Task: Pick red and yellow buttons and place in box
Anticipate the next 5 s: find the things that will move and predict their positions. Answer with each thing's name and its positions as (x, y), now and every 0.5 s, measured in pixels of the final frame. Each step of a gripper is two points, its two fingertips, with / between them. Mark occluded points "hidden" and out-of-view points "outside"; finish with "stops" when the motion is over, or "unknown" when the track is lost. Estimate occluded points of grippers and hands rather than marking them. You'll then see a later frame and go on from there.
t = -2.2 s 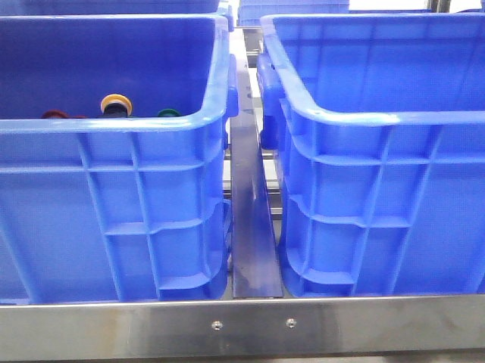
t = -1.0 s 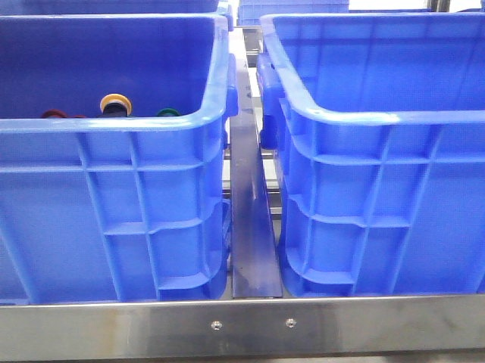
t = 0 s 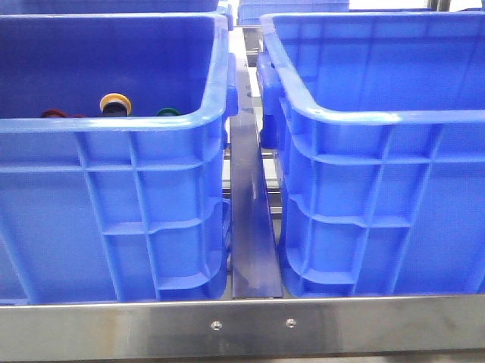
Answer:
red push button: (52, 123) hidden (50, 126) (39, 78) (69, 26) (177, 2) (214, 0) stops
left gripper: outside (9, 126)/(52, 116) (28, 140)/(56, 134) (14, 84)/(49, 87) (46, 23)/(81, 25) outside outside outside outside (200, 7)/(219, 1) (200, 10)/(220, 4)

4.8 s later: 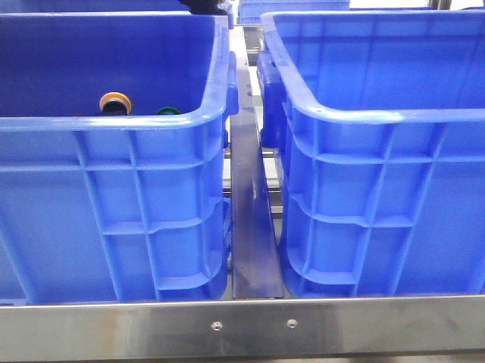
red push button: (212, 0) (217, 0) hidden (411, 44) (395, 87) hidden hidden hidden hidden hidden hidden
left gripper: (199, 9)/(218, 3) (202, 12)/(223, 6) outside outside outside outside outside outside (58, 88)/(121, 74) (82, 130)/(140, 123) (99, 129)/(133, 124)
right gripper: outside outside outside (394, 14)/(433, 15) (376, 67)/(411, 67) (379, 70)/(420, 71) (398, 38)/(451, 40) outside outside outside outside

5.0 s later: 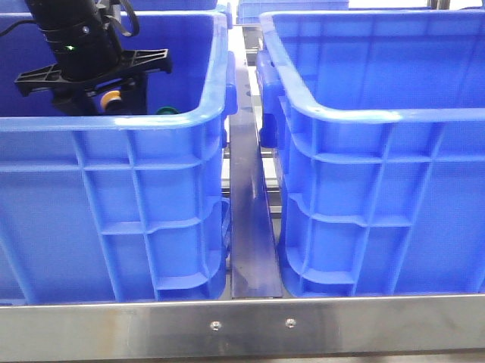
yellow push button: (115, 109) (111, 106) (153, 81) (194, 56) (235, 32) (235, 32) (233, 32) (282, 8) hidden (483, 83) (474, 99)
left gripper: (99, 129)/(133, 124) (94, 126)/(124, 123) (136, 104)/(165, 101) (178, 82)/(206, 80) (220, 61)/(247, 59) (220, 61)/(247, 59) (217, 61)/(245, 59) (205, 47)/(262, 57) (205, 45)/(269, 57) stops
right gripper: outside outside outside outside outside (277, 0)/(314, 0) (246, 0)/(273, 0) outside outside outside (461, 78)/(483, 79)

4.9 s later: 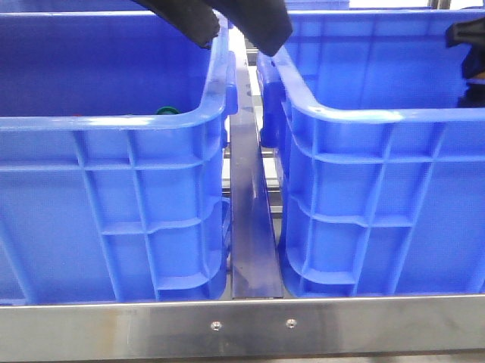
yellow push button: (477, 98) (465, 101) hidden hidden hidden hidden hidden hidden hidden hidden hidden
right gripper: (465, 76)/(483, 77) (449, 84)/(483, 85) (446, 82)/(483, 83) outside outside outside outside outside outside outside outside

